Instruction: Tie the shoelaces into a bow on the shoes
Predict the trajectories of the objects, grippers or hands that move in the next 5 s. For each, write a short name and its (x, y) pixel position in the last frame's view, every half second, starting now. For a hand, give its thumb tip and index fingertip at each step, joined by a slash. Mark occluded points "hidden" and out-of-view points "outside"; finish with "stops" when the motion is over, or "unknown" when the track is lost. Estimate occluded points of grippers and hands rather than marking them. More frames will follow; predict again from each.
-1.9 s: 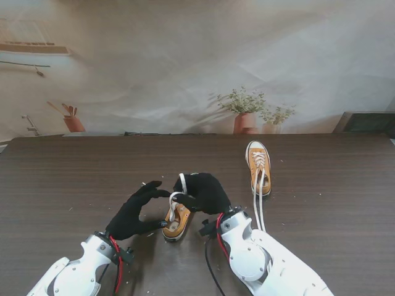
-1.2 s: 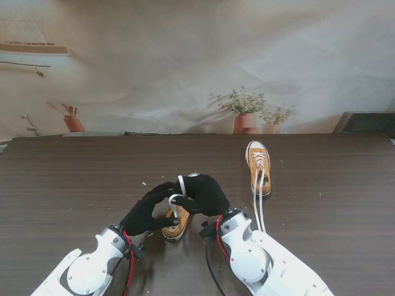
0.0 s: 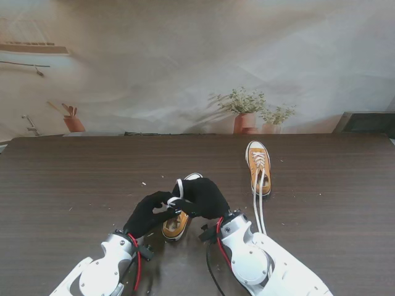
white shoelace: (178, 196) (177, 197) (177, 200) (174, 199) (175, 200) (174, 201) (173, 201) stops
left hand: (180, 212)/(174, 197) (175, 208)/(178, 197) (172, 212)/(177, 202) (163, 212)/(170, 198) (165, 208)/(170, 197) (162, 205)/(167, 196) (158, 202)/(162, 194) (153, 199)/(158, 193) (150, 197)/(154, 192) (148, 197)/(151, 192) (148, 197)/(149, 190)
right hand: (169, 204)/(173, 193) (169, 207)/(173, 195) (168, 211)/(171, 199) (167, 212)/(167, 199) (168, 214)/(168, 201) (169, 214)/(169, 201) (171, 211)/(172, 201) (173, 209)/(174, 200) (175, 207)/(176, 200) (177, 206)/(178, 198) (178, 205)/(180, 198)

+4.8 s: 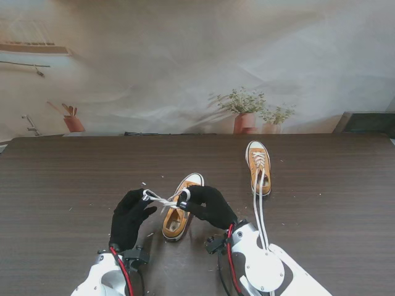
left hand: (147, 197)/(149, 192) (149, 196)/(148, 188) (149, 195)/(150, 186) (150, 194)/(156, 188) (151, 193)/(157, 189) (151, 193)/(156, 188) (152, 193)/(156, 188) (153, 193)/(155, 187) (154, 191)/(153, 187) (157, 190)/(153, 187) (158, 193)/(158, 187)
right hand: (179, 204)/(180, 197) (178, 206)/(178, 199) (176, 208)/(177, 200) (175, 211)/(176, 203) (175, 213)/(175, 205) (175, 214)/(176, 206) (176, 215)/(176, 207) stops

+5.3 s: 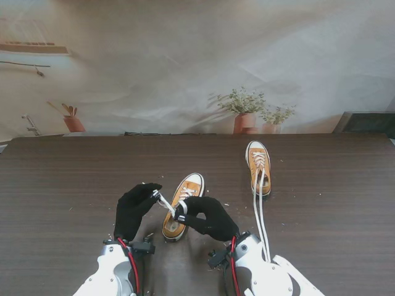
white shoelace: (175, 203) (172, 202) (174, 199) (178, 195) (178, 198) (178, 203) (176, 205) (177, 205) (179, 206) stops
left hand: (157, 194)/(162, 186) (147, 193)/(147, 187) (139, 191)/(140, 187) (130, 187)/(130, 184) (117, 190)/(117, 186) (103, 195)/(102, 192) (93, 198)/(91, 194) (93, 195)/(89, 187) (101, 193)/(91, 178) (134, 207)/(130, 188) (155, 224)/(154, 205)
right hand: (177, 218)/(178, 210) (180, 214)/(180, 207) (191, 202)/(192, 195) (210, 194)/(213, 189) (223, 199)/(226, 195) (233, 207)/(236, 203) (238, 213)/(241, 210) (238, 214)/(241, 210) (248, 217)/(250, 204) (245, 223)/(249, 206) (241, 223)/(245, 209)

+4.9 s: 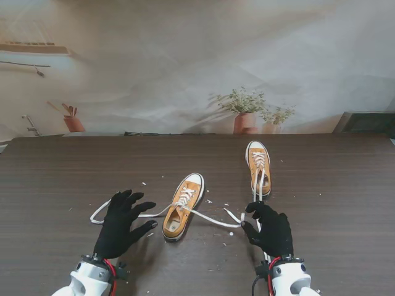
left hand: (157, 223)/(156, 204) (148, 226)/(148, 207) (140, 230)/(139, 213) (138, 231)/(137, 214) (139, 231)/(139, 214) (141, 231)/(141, 214) (143, 231)/(143, 214) (153, 223)/(151, 204) (165, 215)/(164, 195) (167, 210)/(168, 198) (166, 207)/(167, 198)
right hand: (242, 223)/(247, 209) (236, 224)/(235, 208) (213, 220)/(213, 204) (198, 223)/(199, 209) (190, 223)/(194, 211) (193, 224)/(196, 213) (191, 220)/(194, 212) (191, 221)/(193, 213) (188, 227)/(191, 218) (189, 229)/(192, 221) (189, 232)/(194, 223)

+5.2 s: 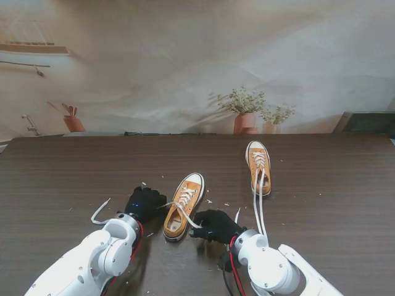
left hand: (165, 207)/(166, 199) (166, 202)/(160, 191) (168, 200)/(160, 191) (162, 199)/(153, 192) (157, 198)/(149, 192) (154, 200)/(146, 194) (159, 200)/(150, 193) (163, 200)/(153, 192) (164, 203)/(156, 196) (164, 207)/(160, 201) (169, 205)/(169, 192)
right hand: (189, 232)/(194, 223) (189, 235)/(193, 225) (190, 231)/(195, 223) (199, 213)/(205, 210) (210, 210)/(216, 206) (215, 208)/(222, 205) (215, 207)/(215, 212) (215, 209)/(211, 219) (216, 210)/(210, 210) (215, 207)/(205, 191) (208, 204)/(195, 187)

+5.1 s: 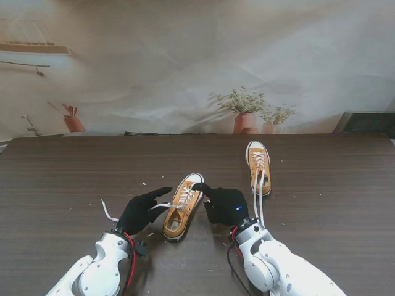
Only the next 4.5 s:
white shoelace: (181, 203) (181, 205) (182, 207) (183, 208) (181, 208) (179, 208) (177, 210) (177, 210) (177, 211) (177, 213)
left hand: (170, 205)/(172, 189) (183, 211)/(185, 203) (188, 217)/(190, 209) (190, 221)/(190, 211) (183, 219)/(183, 209) (172, 214)/(173, 205) (158, 225)/(160, 214) (148, 210)/(148, 201) (139, 217)/(139, 212) (133, 237)/(136, 233)
right hand: (206, 203)/(192, 187) (202, 202)/(188, 188) (194, 199)/(185, 185) (188, 197)/(183, 184) (183, 197)/(183, 188) (180, 197)/(183, 191) (182, 199)/(185, 191) stops

